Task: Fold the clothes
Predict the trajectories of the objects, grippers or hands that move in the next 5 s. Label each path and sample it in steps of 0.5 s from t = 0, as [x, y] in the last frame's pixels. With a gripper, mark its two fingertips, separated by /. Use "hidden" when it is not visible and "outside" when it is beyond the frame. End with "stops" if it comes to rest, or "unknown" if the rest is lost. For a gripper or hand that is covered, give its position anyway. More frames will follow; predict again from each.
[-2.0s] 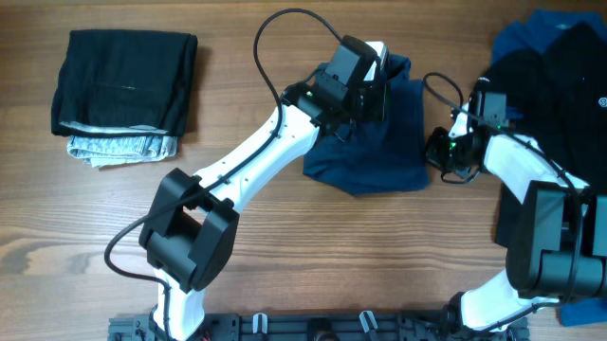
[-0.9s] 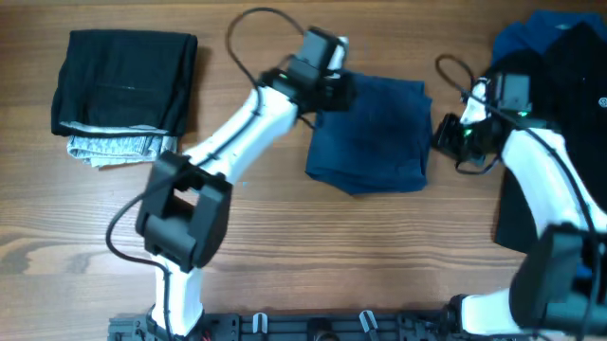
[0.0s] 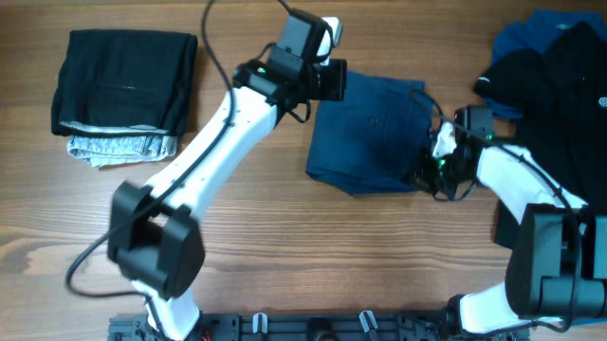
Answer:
folded navy blue shorts: [370, 132] [370, 132] [370, 132] [370, 132] [370, 132] [370, 132] [370, 132] [360, 129] [334, 121] [308, 113] [308, 113]
robot's left gripper: [342, 80]/[342, 80] [373, 136]/[373, 136] [411, 166]/[411, 166] [407, 175]/[407, 175] [366, 143]/[366, 143] [355, 86]/[355, 86] [337, 70]/[339, 71] [311, 126]/[328, 127] [356, 182]/[356, 182] [224, 111]/[244, 105] [256, 125]/[300, 118]
robot's right gripper: [405, 181]/[405, 181] [417, 100]/[417, 100] [411, 100]/[411, 100] [411, 100]/[411, 100] [410, 100]/[411, 100] [409, 100]/[411, 101] [401, 90]/[420, 95] [490, 90]/[538, 112] stops

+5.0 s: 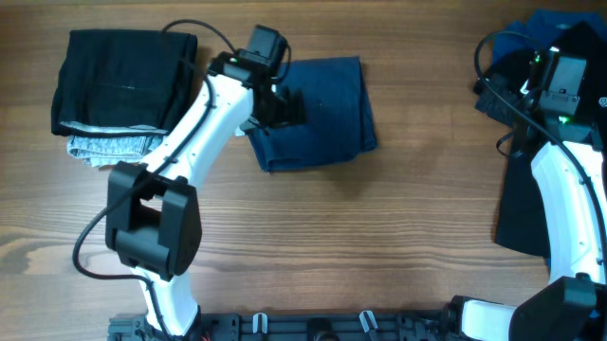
folded navy blue shorts: [308, 113] [308, 113] [306, 115] [307, 103] [222, 57] [156, 54] [129, 63] [116, 73] stops
robot's left gripper: [256, 125]/[300, 118] [256, 154]/[296, 139] [267, 154]/[283, 148] [259, 127]/[259, 126] [180, 65]/[180, 65] [112, 54]/[113, 54] [82, 88]/[85, 86] [83, 61]/[83, 60] [176, 114]/[176, 114] [75, 75]/[75, 75] [77, 116]/[77, 116]

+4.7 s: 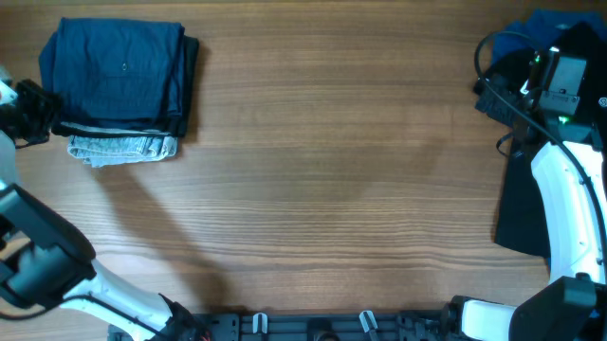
robot's left gripper: [63, 98]/[63, 98] [77, 92]/[77, 92] [158, 65]/[191, 44] [151, 70]/[189, 45] [151, 71]/[189, 45] [151, 71]/[189, 45] [151, 71]/[189, 45] [151, 71]/[189, 45] [151, 71]/[189, 45] [106, 51]/[155, 26] [152, 190]/[195, 181]
robot's right gripper: [492, 91]/[539, 112] [492, 91]/[539, 112] [492, 91]/[539, 112] [492, 90]/[540, 112] [528, 163]/[599, 168] [478, 166]/[527, 169] [436, 169]/[485, 168] [440, 171]/[490, 174] stops

